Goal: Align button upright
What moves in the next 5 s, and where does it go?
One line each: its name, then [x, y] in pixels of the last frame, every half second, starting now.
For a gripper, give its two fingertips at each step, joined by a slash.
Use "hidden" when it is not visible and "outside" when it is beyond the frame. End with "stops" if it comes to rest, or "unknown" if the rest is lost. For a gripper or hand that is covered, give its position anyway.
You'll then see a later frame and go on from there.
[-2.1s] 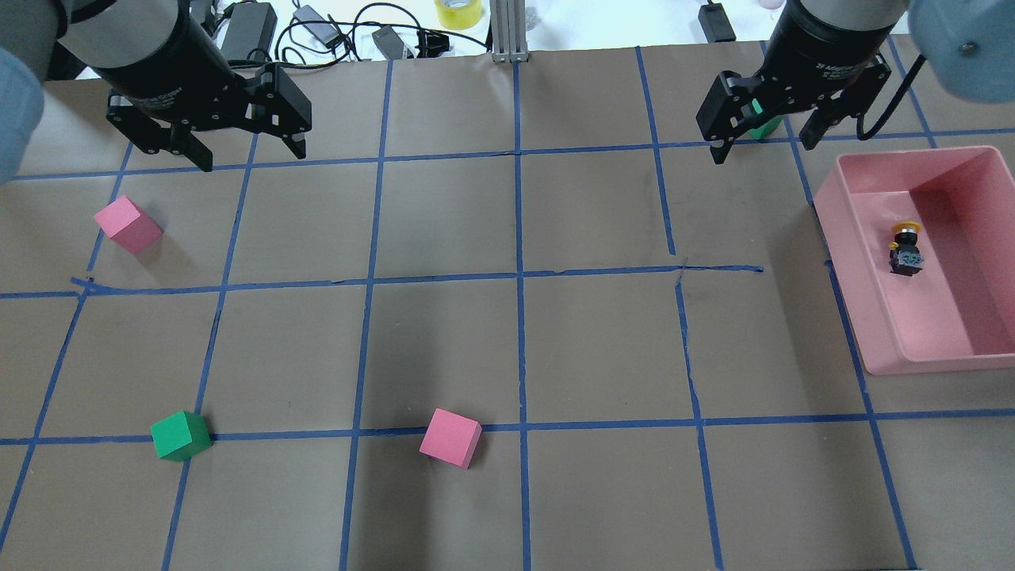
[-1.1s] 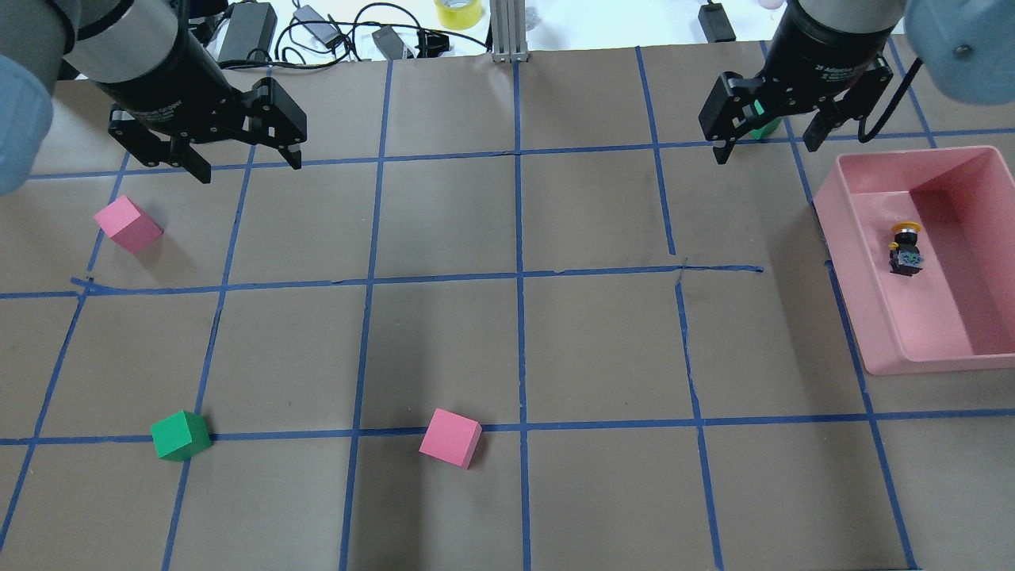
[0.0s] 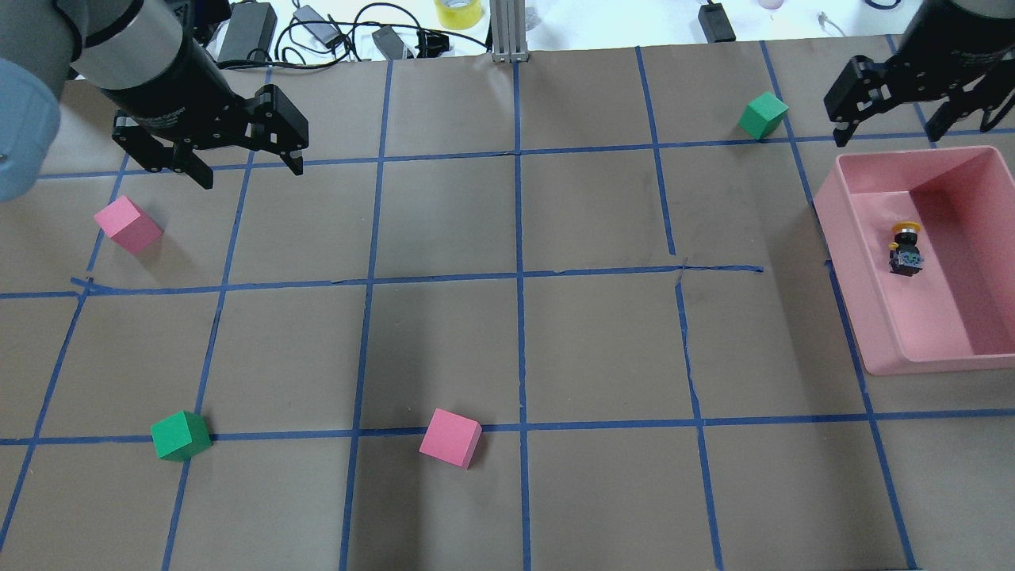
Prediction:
robot's right gripper: [840, 140]/[926, 135] [916, 151]/[1000, 153] [950, 160]/outside [932, 179]/[1006, 185] [918, 196]/[989, 201] [925, 194]/[996, 198] [912, 205]/[979, 209] [892, 229]/[954, 231] [904, 241]/[965, 240] [900, 252]/[960, 252] [906, 258]/[969, 259]

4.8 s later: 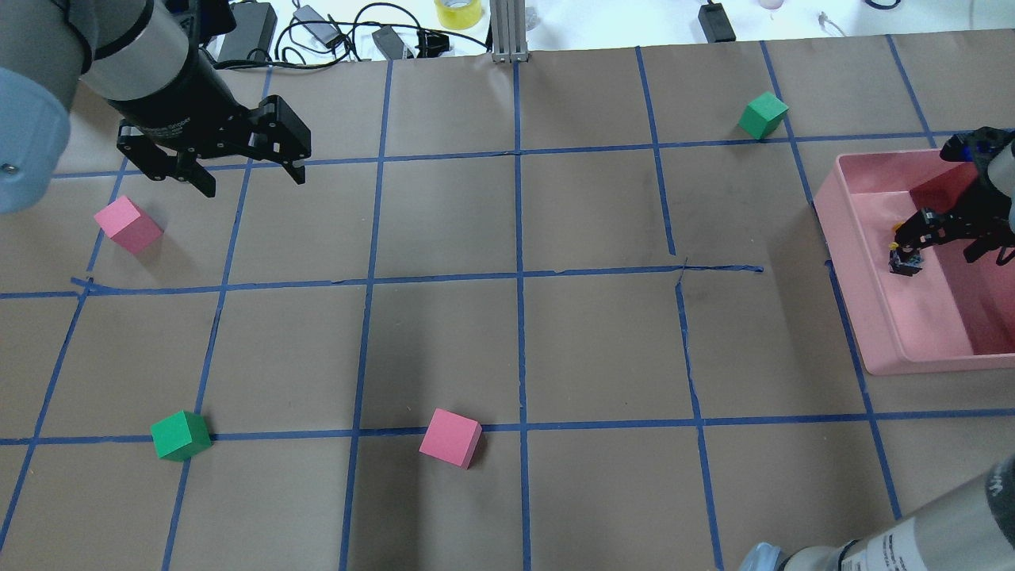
robot's right gripper: [905, 257]/[966, 257] [906, 257]/[971, 265] [927, 266]/[995, 277] [939, 269]/[1008, 281] [945, 262]/outside [949, 229]/outside [928, 209]/[990, 225] [905, 206]/[967, 221] [908, 215]/[971, 228] [913, 221]/[978, 231] [913, 228]/[977, 237]

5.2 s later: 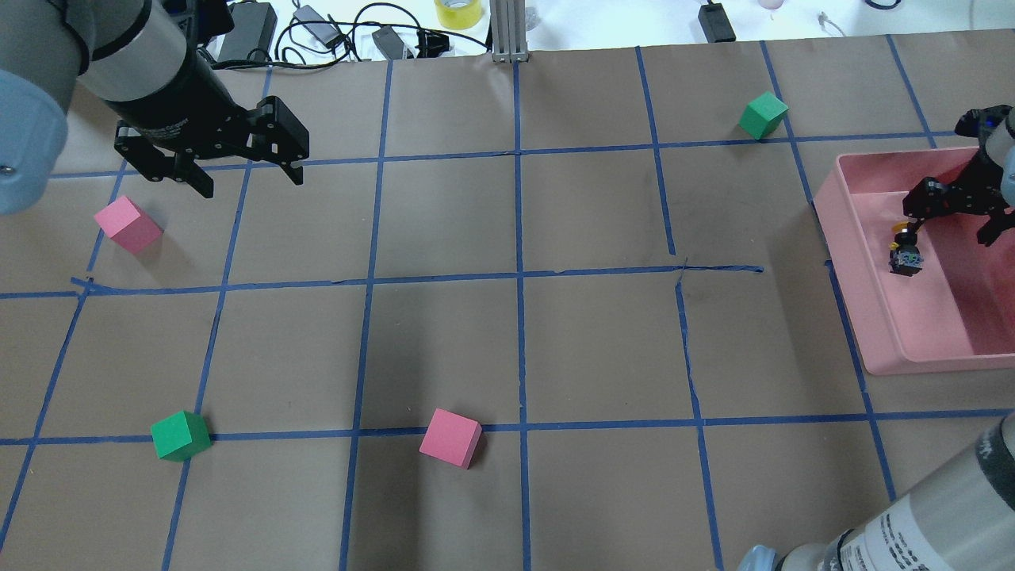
robot's right gripper: [915, 229]/[979, 238] [919, 232]/[985, 240] [919, 232]/[985, 240] [918, 232]/[983, 240] [912, 230]/[976, 238] [900, 224]/[962, 235] [892, 224]/[951, 235] [888, 227]/[947, 239] [886, 228]/[945, 239] [884, 230]/[943, 242] [881, 235]/[938, 247]

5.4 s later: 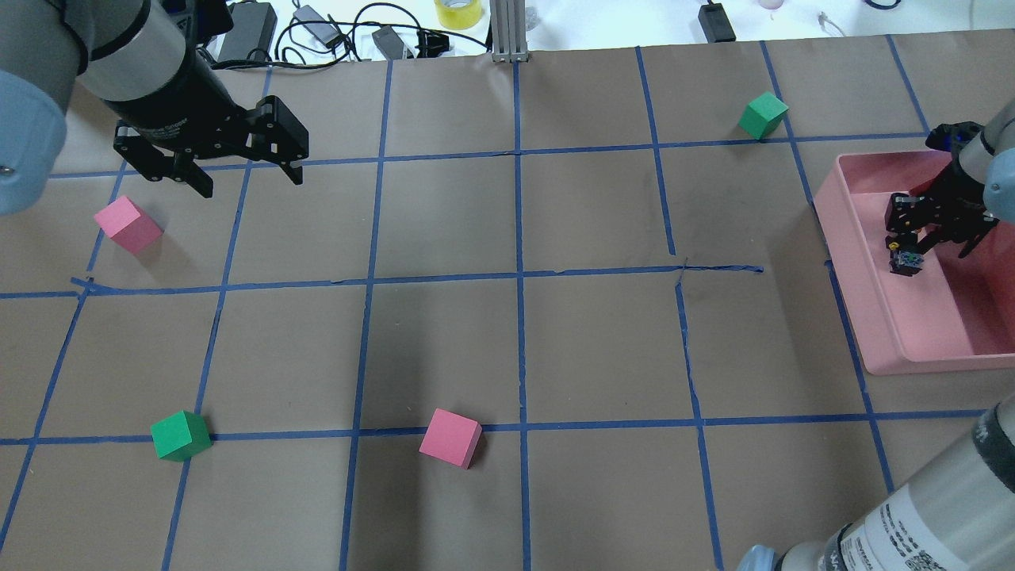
black push button with yellow cap: [906, 249] [917, 246] [930, 242] [962, 233] [883, 196] [799, 182] [714, 183] [635, 184] [599, 184] [564, 184] [554, 180]
robot's right gripper: [887, 242]/[925, 249] [899, 241]/[920, 245] [916, 233]/[939, 238] [944, 221]/[969, 225] [882, 182]/[908, 179] [746, 159]/[767, 153] [659, 164]/[679, 158] [618, 175]/[637, 169] [573, 173]/[592, 168] [546, 178]/[563, 169] [544, 182]/[550, 166]

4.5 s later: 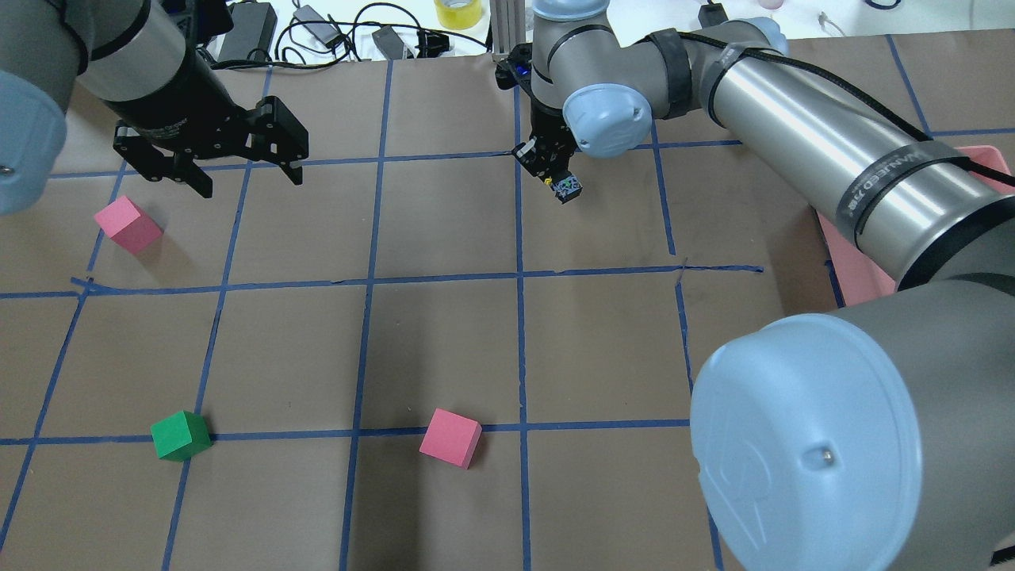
black push button with yellow cap: [561, 184] [553, 179] [531, 183] [512, 211] hidden hidden hidden hidden hidden [493, 233] [493, 233]
robot's right gripper: [545, 179]/[561, 169] [543, 182]/[549, 166] [526, 199]/[523, 182] [509, 225]/[495, 213] [515, 247]/[497, 241] [501, 245]/[482, 241] [503, 237]/[484, 235] [501, 236]/[482, 236] [503, 248]/[479, 247] [510, 234]/[456, 232] [524, 214]/[468, 197]

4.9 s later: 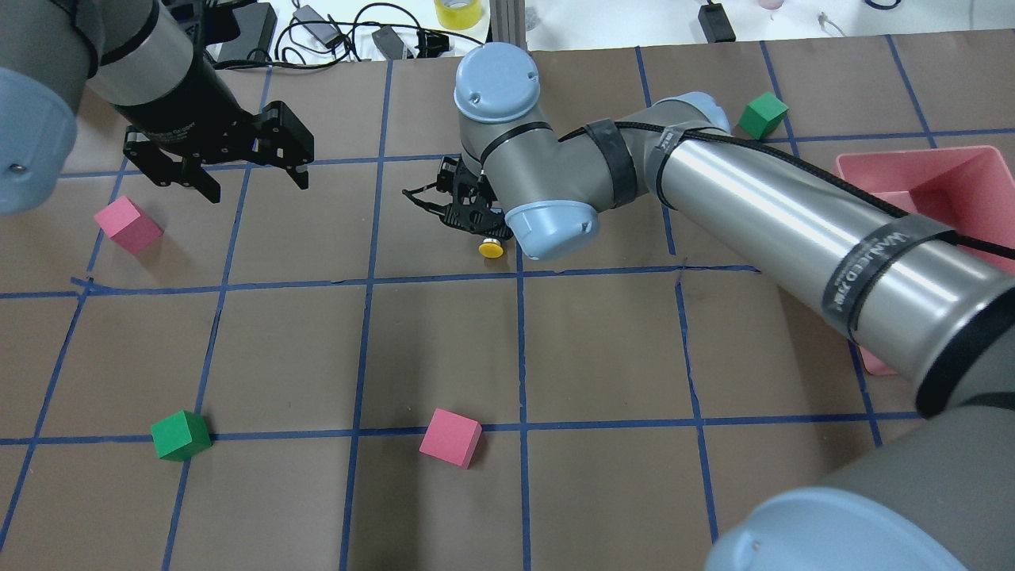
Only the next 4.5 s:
robot's left gripper: [214, 144]/[302, 136] [244, 148]/[323, 140] [292, 154]/[363, 148] [349, 170]/[414, 164] [415, 192]/[476, 186] [450, 217]/[506, 212] [455, 230]/[508, 226] [457, 235]/[507, 232] [466, 239]/[506, 237] [477, 234]/[501, 233]
robot's right gripper: [521, 217]/[465, 202] [571, 178]/[531, 131] [642, 132]/[652, 71] [724, 104]/[779, 68] [787, 131]/[861, 123] [821, 151]/[909, 148] [772, 167]/[859, 161] [728, 181]/[810, 180] [723, 183]/[803, 185] [723, 174]/[804, 175]

